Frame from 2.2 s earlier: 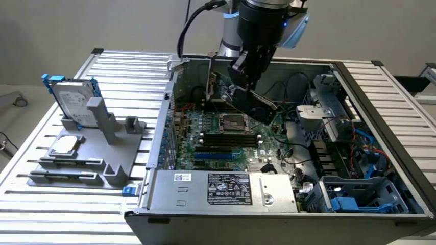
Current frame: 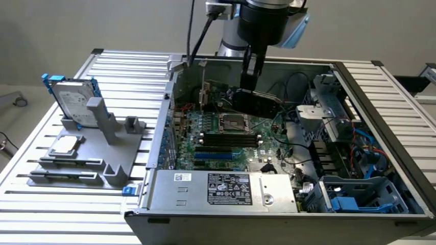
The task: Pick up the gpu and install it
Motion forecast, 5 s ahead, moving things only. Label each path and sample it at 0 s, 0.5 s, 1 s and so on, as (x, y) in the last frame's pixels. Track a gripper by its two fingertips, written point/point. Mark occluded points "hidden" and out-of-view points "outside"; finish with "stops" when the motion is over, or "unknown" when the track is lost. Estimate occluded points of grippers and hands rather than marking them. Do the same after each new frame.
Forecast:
graphics card with black cooler: (242, 100) (243, 101) (244, 102) (244, 103) (241, 105) (237, 108) (234, 112) (231, 115) (230, 118) stops
gripper: (246, 93)/(245, 98) (246, 93)/(245, 98) (246, 94)/(246, 100) (247, 95)/(248, 101) (244, 97)/(245, 102) (240, 99)/(241, 105) (238, 103)/(239, 109) (235, 107)/(236, 113) (233, 110)/(234, 116) stops

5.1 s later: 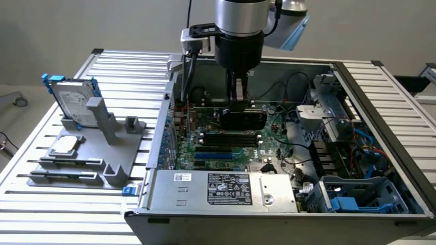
graphics card with black cooler: (228, 119) (228, 119) (228, 119) (228, 119) (228, 121) (227, 124) (226, 127) (225, 129) (223, 131) (222, 133) (221, 134)
gripper: (232, 111)/(233, 117) (232, 111)/(233, 117) (232, 111)/(233, 117) (232, 111)/(233, 117) (232, 112)/(233, 118) (232, 115)/(232, 121) (231, 119)/(232, 125) (230, 121)/(231, 127) (228, 122)/(229, 128) (225, 125)/(226, 131) (224, 127)/(224, 133)

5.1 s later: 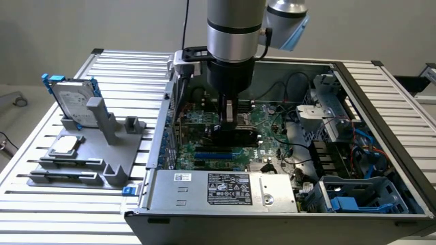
graphics card with black cooler: (221, 135) (220, 136) (219, 137) (218, 138) (217, 139) (215, 140) stops
gripper: (224, 127)/(224, 133) (224, 129)/(224, 135) (223, 130)/(223, 136) (222, 131)/(222, 137) (222, 131)/(222, 138) (220, 132)/(221, 138) (219, 133)/(220, 139) stops

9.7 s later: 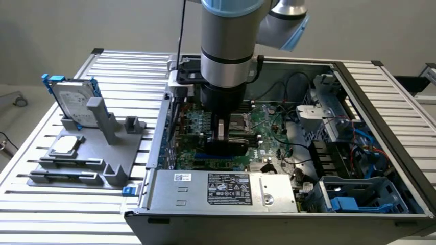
gripper: (217, 139)/(217, 145) (217, 139)/(217, 146) (216, 140)/(217, 146) (216, 140)/(216, 146) (216, 141)/(216, 147) (216, 141)/(216, 147) (216, 142)/(216, 148) (216, 142)/(216, 148) (216, 137)/(216, 149) (215, 130)/(216, 146) (216, 124)/(217, 140)

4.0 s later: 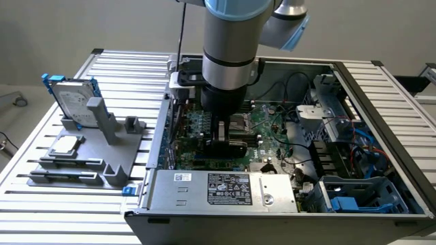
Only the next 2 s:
gripper: (216, 137)/(216, 149) (215, 130)/(216, 146) (216, 124)/(217, 140) (216, 121)/(217, 135) (216, 125)/(216, 131)

